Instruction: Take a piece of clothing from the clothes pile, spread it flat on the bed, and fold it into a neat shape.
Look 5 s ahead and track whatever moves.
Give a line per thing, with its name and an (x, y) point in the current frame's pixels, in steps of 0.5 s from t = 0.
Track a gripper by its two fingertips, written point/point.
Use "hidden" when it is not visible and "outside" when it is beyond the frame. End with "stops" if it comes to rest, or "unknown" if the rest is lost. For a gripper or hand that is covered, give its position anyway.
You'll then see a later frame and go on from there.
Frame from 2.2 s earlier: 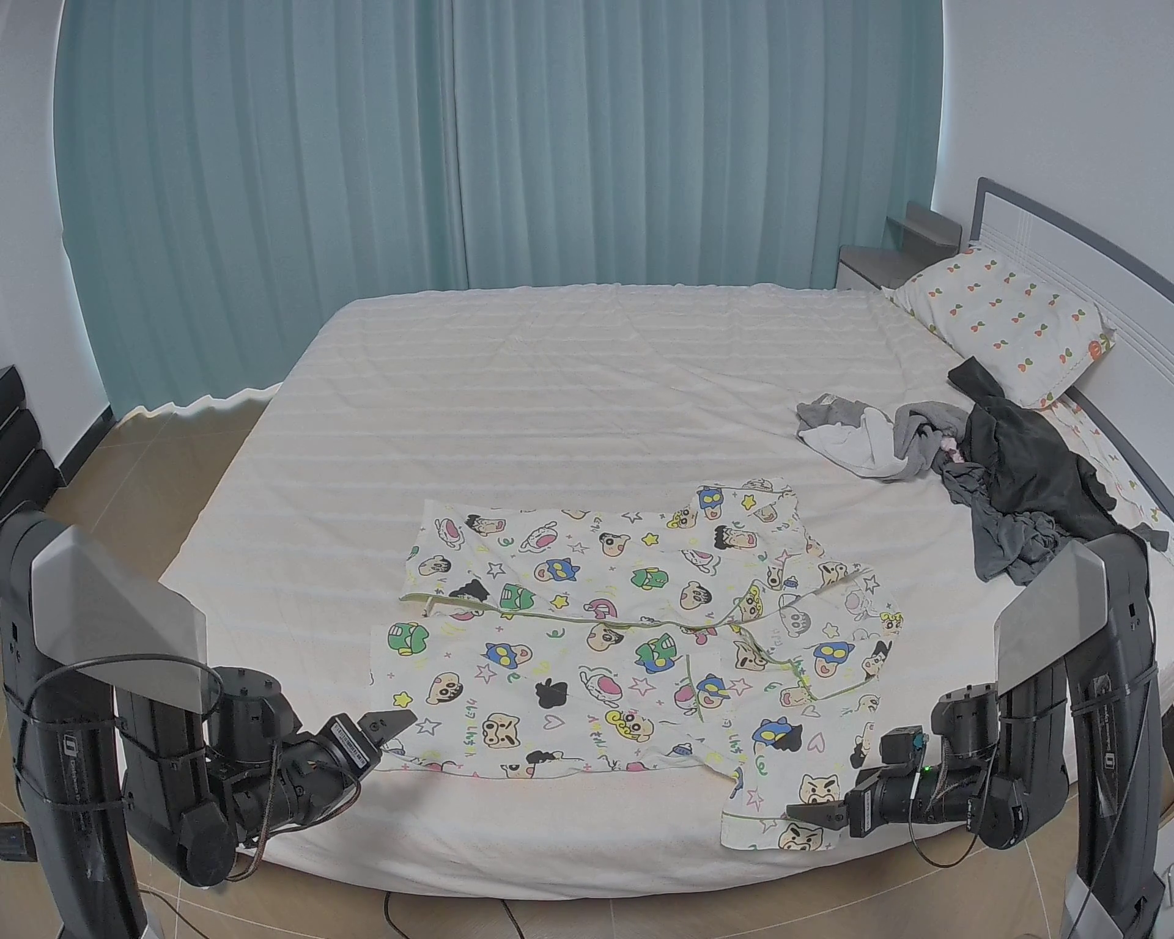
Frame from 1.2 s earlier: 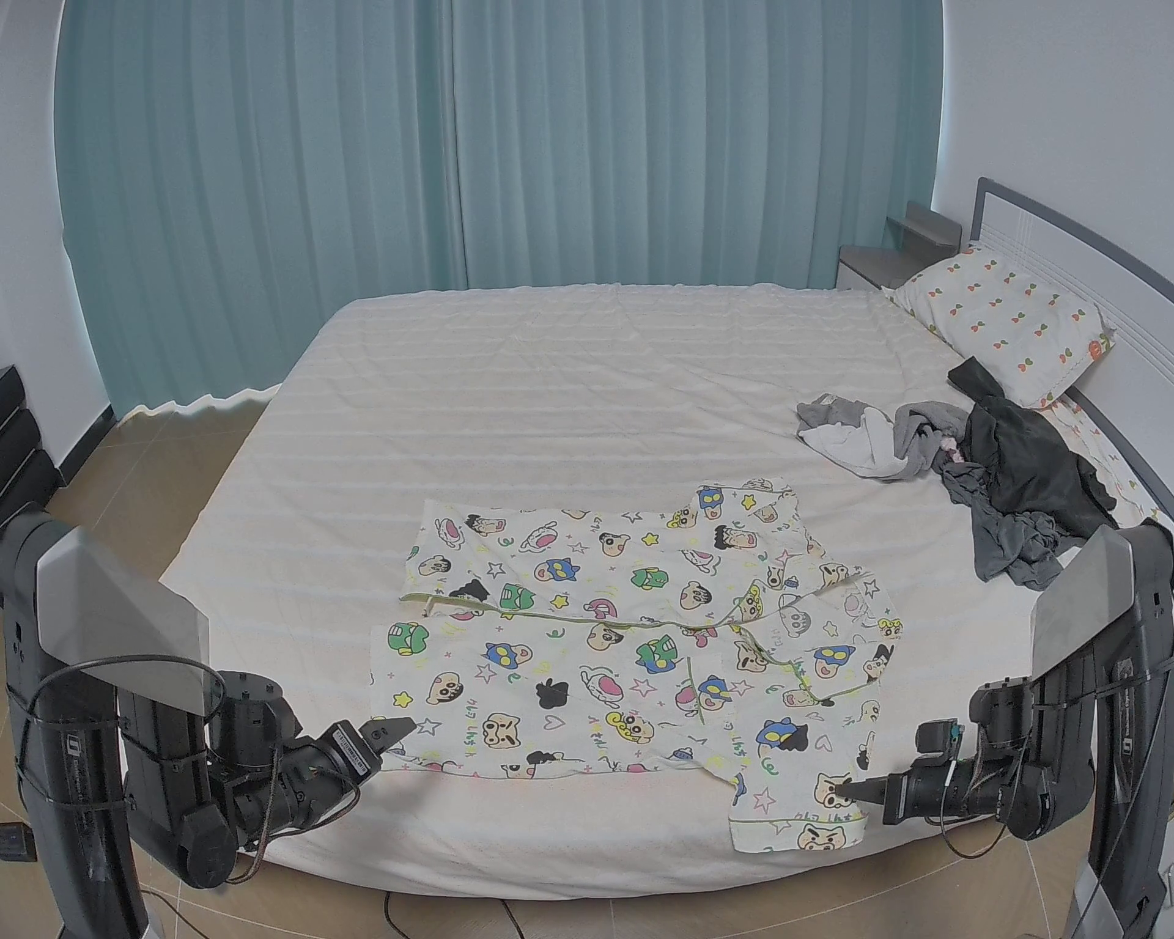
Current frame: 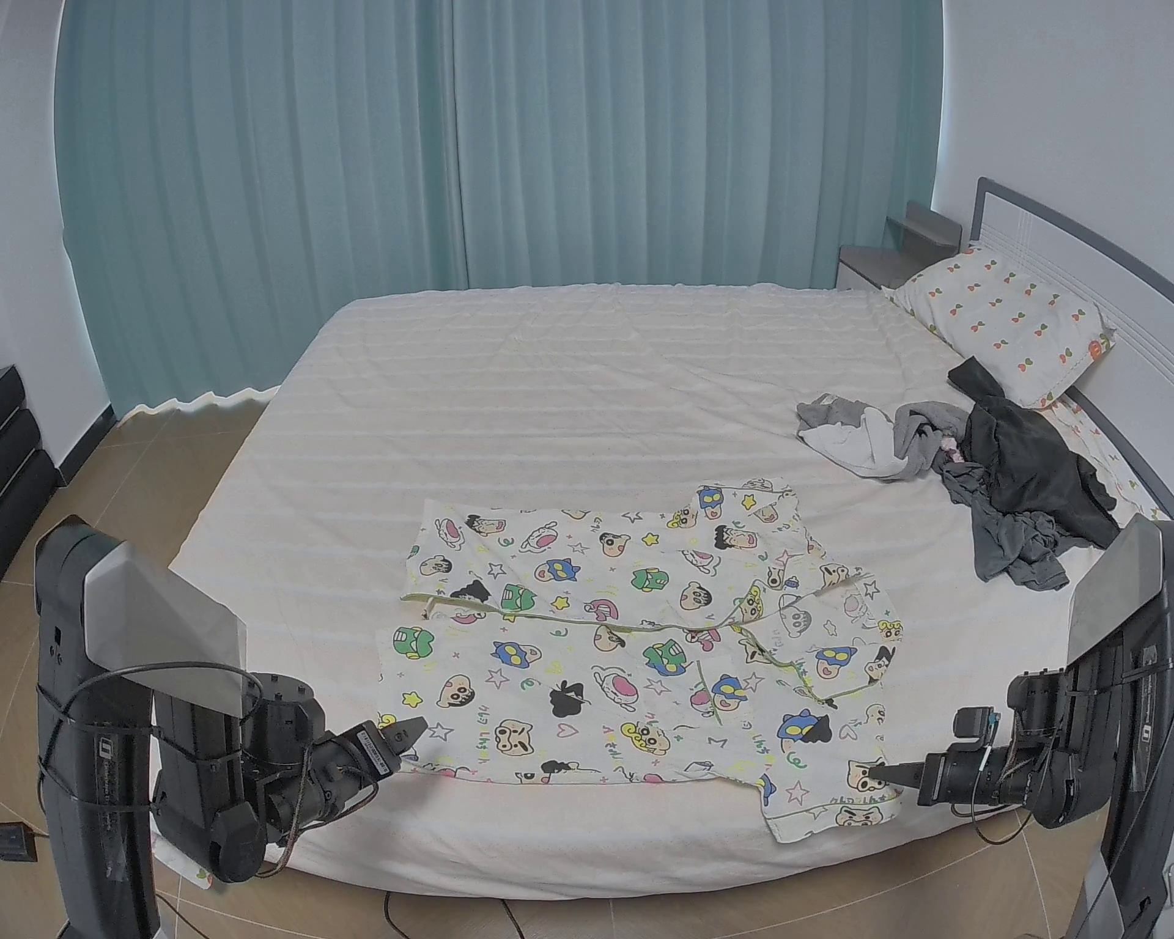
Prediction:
cartoon print pajama shirt: (657, 653) (657, 653) (658, 653) (658, 653) (657, 656) (654, 662) (651, 669) (650, 669) (652, 661) (653, 638) (652, 622)
robot's left gripper: (357, 753)/(422, 724) (357, 749)/(425, 743) (382, 745)/(449, 744) (415, 758)/(420, 758) (406, 774)/(409, 774) (392, 779)/(395, 779) (384, 794)/(387, 795) (378, 805)/(382, 805) (388, 745)/(391, 744) (405, 644)/(408, 643) (418, 600)/(422, 598)
robot's right gripper: (873, 771)/(875, 770) (880, 758)/(881, 758) (879, 761)/(880, 761) (878, 764)/(879, 764) (872, 782)/(873, 782) (870, 799)/(872, 799) (868, 831)/(870, 831) (871, 816)/(873, 815) (876, 760)/(878, 760) (874, 700)/(876, 700) (867, 653)/(869, 653)

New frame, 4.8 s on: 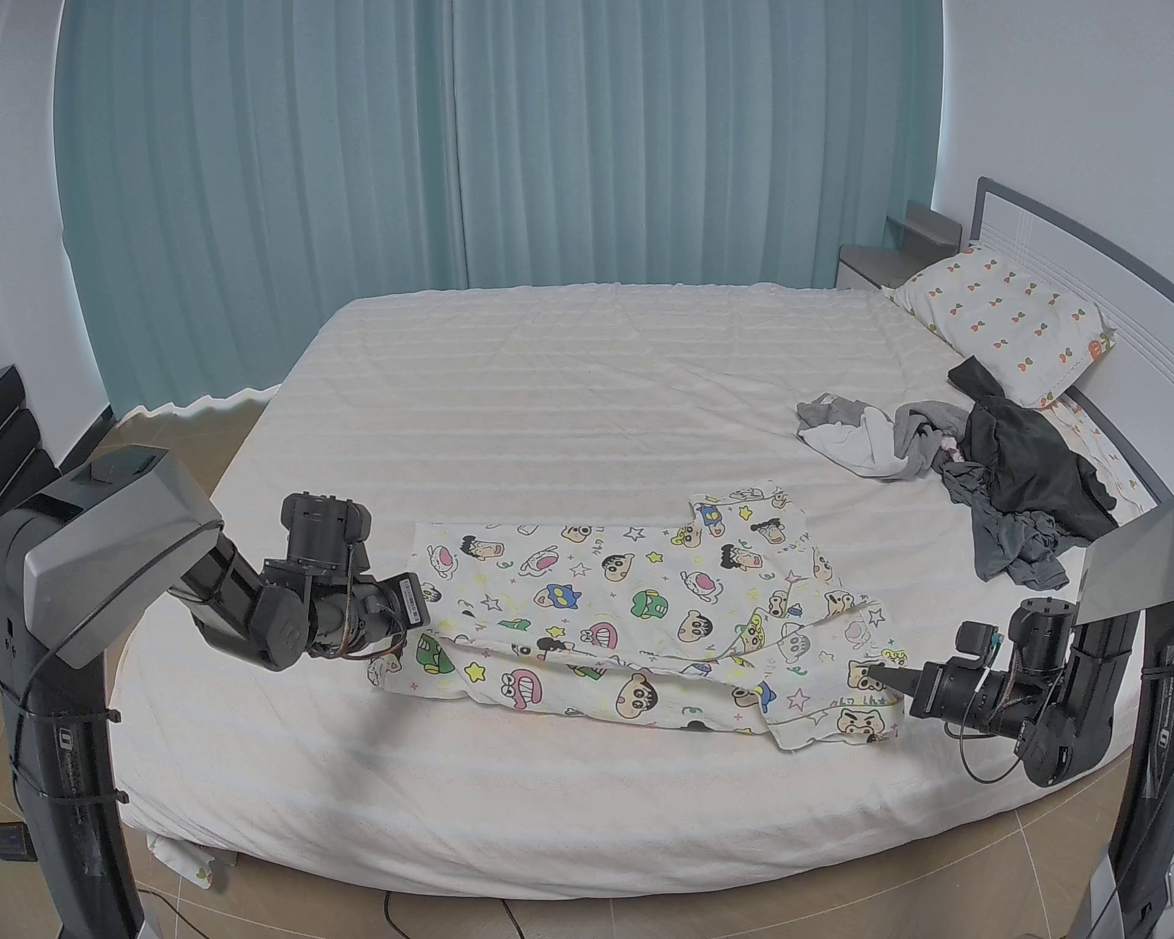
cartoon print pajama shirt: (651, 624) (652, 621) (653, 618) (653, 618) (656, 642) (658, 675) stops
robot's left gripper: (412, 609)/(415, 608) (425, 598)/(428, 597) (389, 615)/(450, 577) (354, 663)/(410, 616) (362, 687)/(404, 622) (376, 676)/(412, 614) (380, 692)/(415, 634) (384, 702)/(420, 645) stops
robot's right gripper: (872, 666)/(873, 666) (858, 648)/(860, 648) (842, 638)/(882, 653) (875, 625)/(910, 655) (871, 633)/(904, 669) (829, 640)/(865, 670) (848, 663)/(891, 695) (862, 699)/(907, 725) (872, 731)/(874, 732) (879, 706)/(881, 707) (885, 656)/(887, 658)

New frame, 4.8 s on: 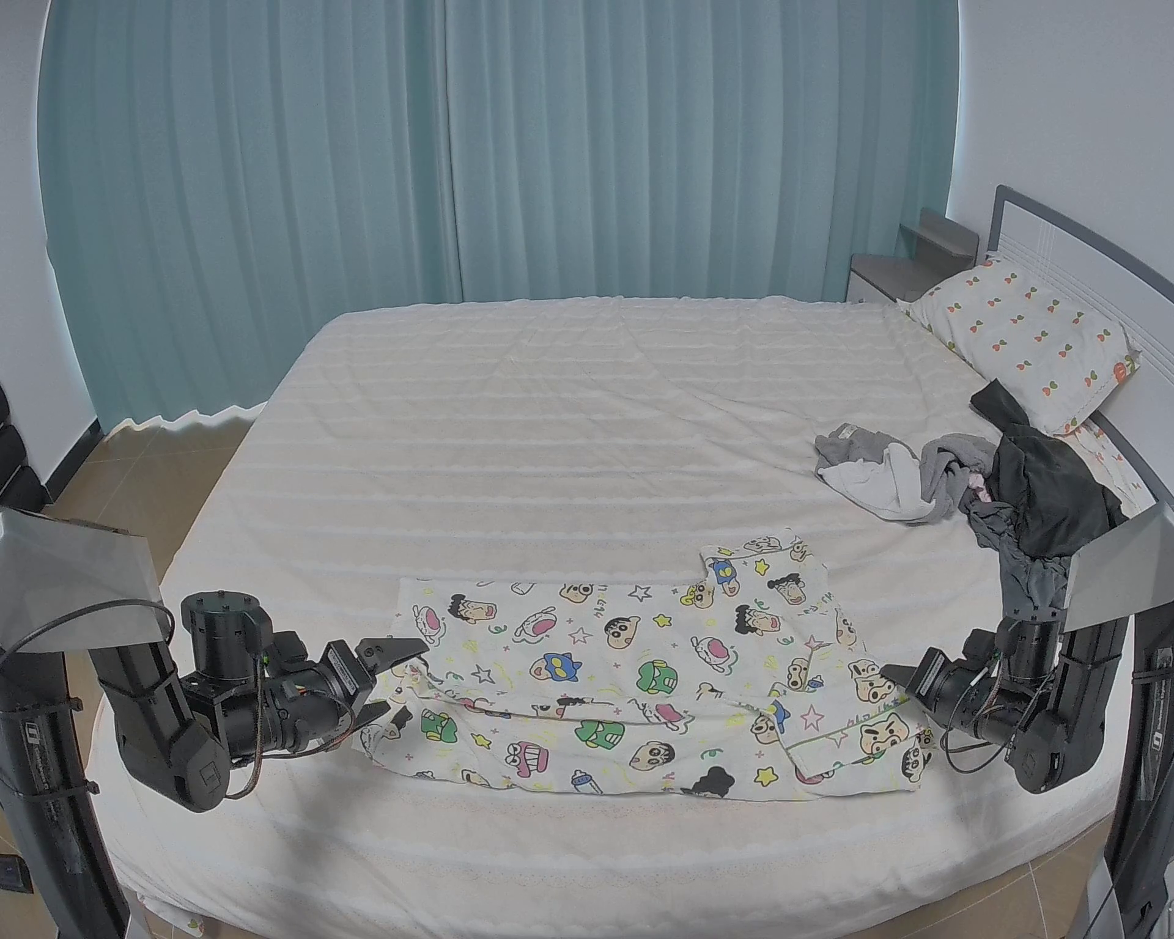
robot's left gripper: (387, 705)/(423, 649) (387, 704)/(424, 648) (381, 693)/(431, 657) (369, 690)/(432, 697) (379, 688)/(438, 706) (392, 712)/(434, 727) (397, 738)/(399, 739) (381, 737)/(401, 744) (374, 680)/(433, 702) (398, 689)/(453, 711) (409, 709)/(411, 710)
robot's right gripper: (888, 665)/(889, 667) (884, 665)/(885, 667) (864, 669)/(903, 702) (868, 679)/(907, 713) (867, 685)/(906, 719) stops

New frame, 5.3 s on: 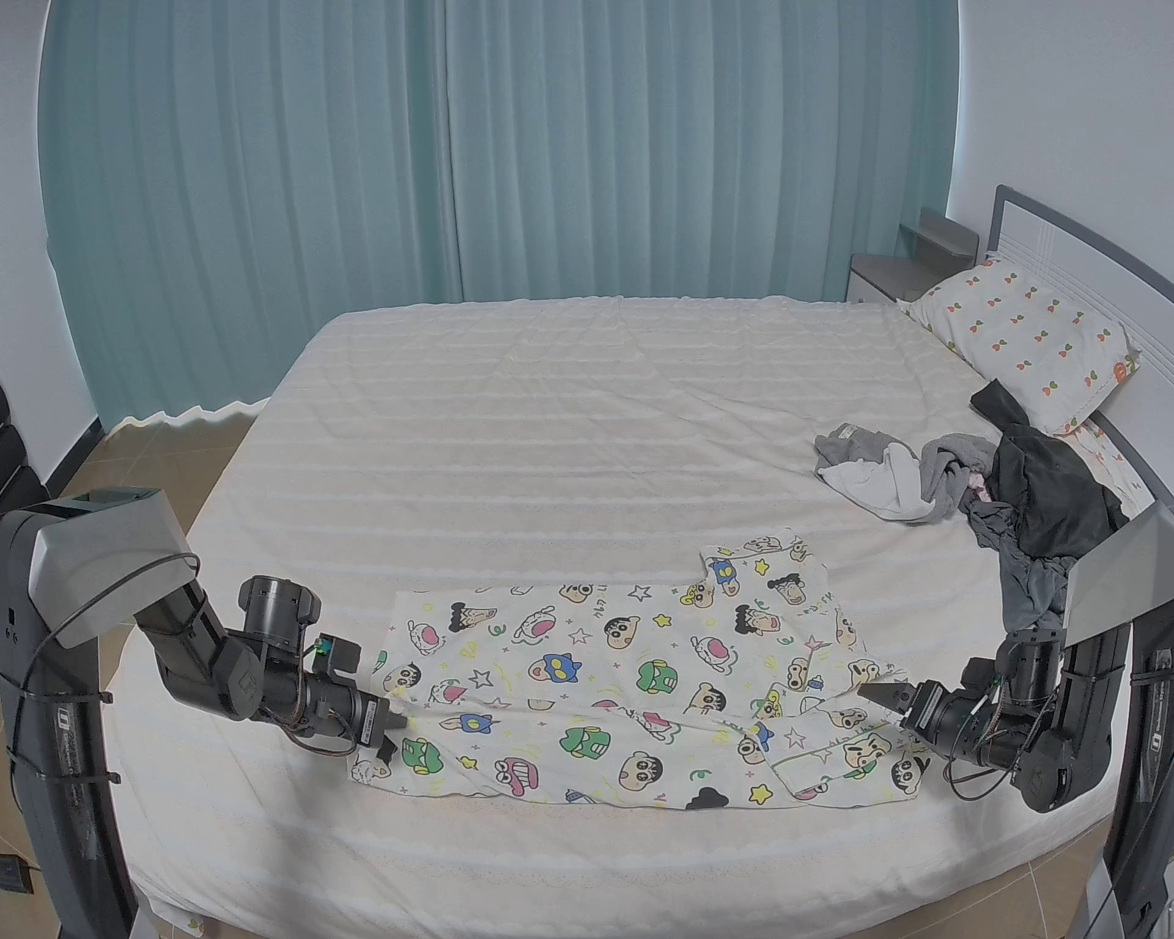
robot's left gripper: (398, 726)/(401, 727) (380, 740)/(383, 741) (356, 735)/(405, 743) (324, 730)/(379, 709) (321, 702)/(356, 658) (327, 729)/(362, 683) stops
robot's right gripper: (863, 690)/(903, 722) (861, 692)/(901, 724) (864, 680)/(904, 713) (820, 691)/(865, 729) (804, 742)/(851, 788) (795, 737)/(842, 783) (800, 739)/(827, 765) (804, 755)/(807, 757) (805, 787)/(808, 789) (769, 787)/(828, 819) (787, 723)/(838, 760)

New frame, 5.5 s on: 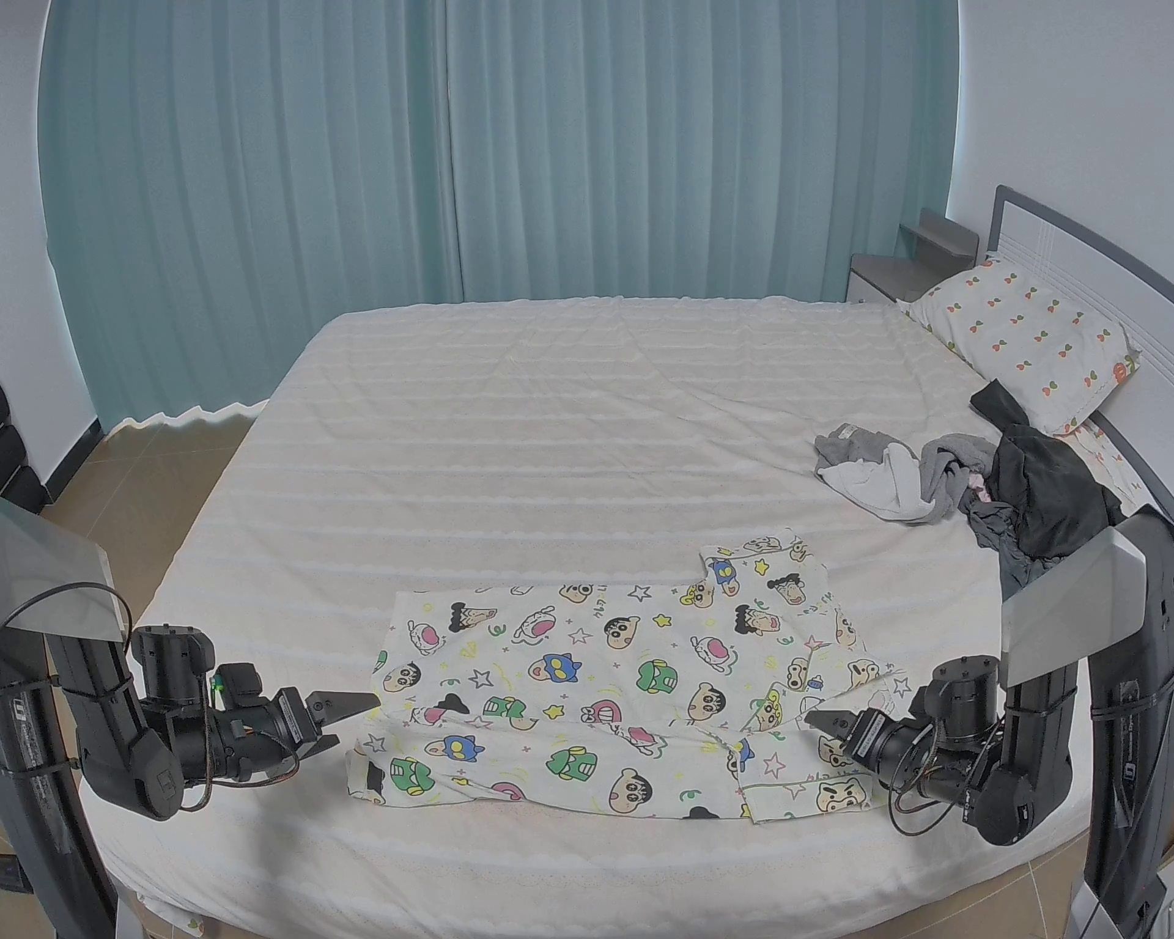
cartoon print pajama shirt: (644, 697) (645, 709) (646, 729) stops
robot's left gripper: (336, 739)/(375, 702) (337, 738)/(375, 700) (330, 704)/(373, 672) (364, 627)/(419, 606) (373, 626)/(432, 619) (385, 639)/(444, 633) (420, 638)/(426, 637) (411, 610)/(414, 610) stops
robot's right gripper: (814, 712)/(863, 747) (848, 677)/(890, 723) (850, 669)/(892, 715) (843, 670)/(886, 715) (829, 686)/(872, 728) (827, 687)/(871, 729) (829, 678)/(872, 721) (824, 623)/(870, 662) (817, 573)/(864, 614) (789, 579)/(837, 614) (797, 601)/(799, 603)

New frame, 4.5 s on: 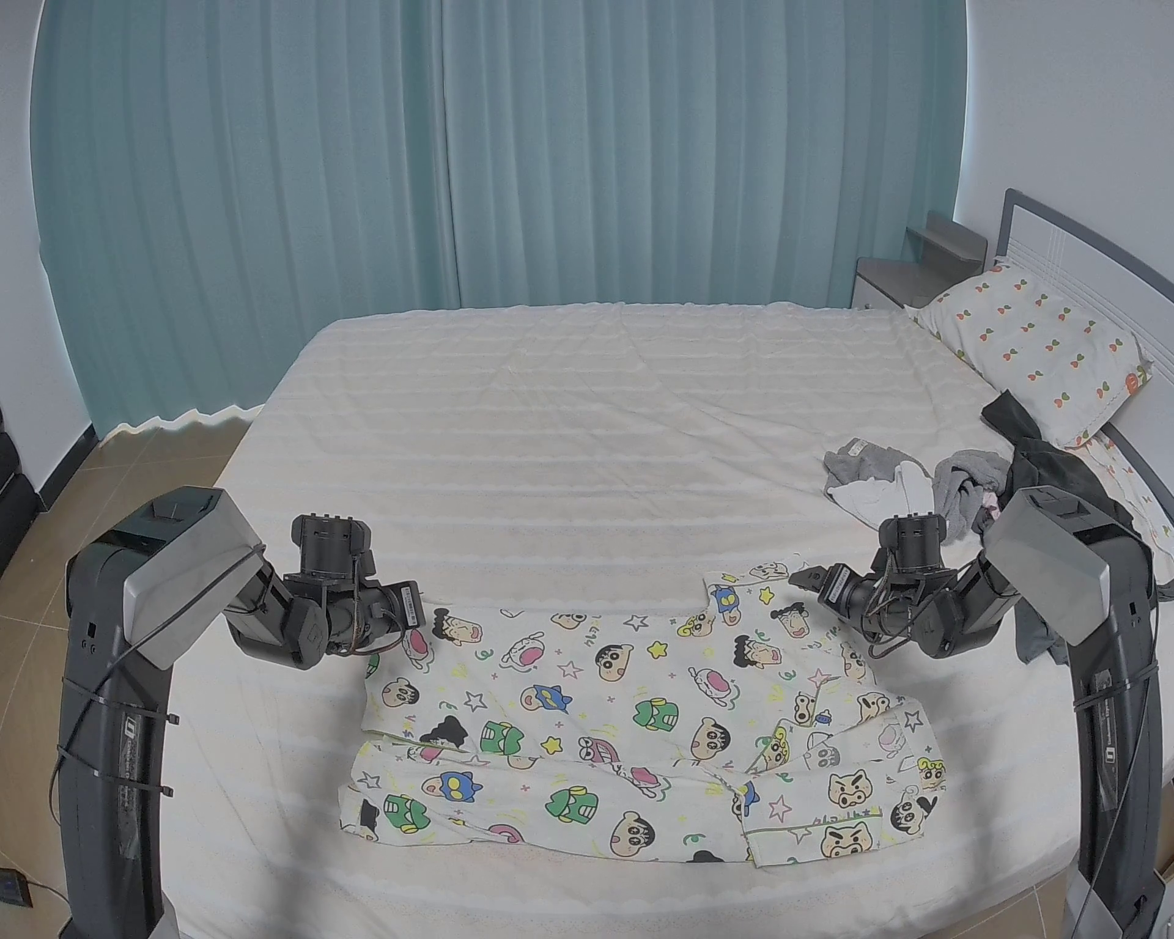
cartoon print pajama shirt: (644, 730) (644, 730) (643, 727) (642, 723) (643, 724) (642, 735) (642, 752) (644, 762) stops
robot's left gripper: (410, 606)/(413, 606) (411, 602)/(414, 602) (404, 588)/(407, 587) (396, 580)/(399, 580) (391, 590)/(394, 589) (385, 607)/(388, 607) (383, 646)/(386, 646) (378, 694)/(382, 694) (378, 719)/(382, 719) (379, 726)/(382, 726) (340, 731)/(410, 733)
robot's right gripper: (789, 579)/(837, 614) (797, 601)/(799, 603) (812, 581)/(814, 583) (825, 569)/(827, 571) (834, 574)/(836, 575) (843, 606)/(845, 607) (845, 668)/(847, 668) (848, 724)/(850, 724) (859, 736)/(861, 736) (860, 750)/(863, 749) (849, 758)/(895, 752)

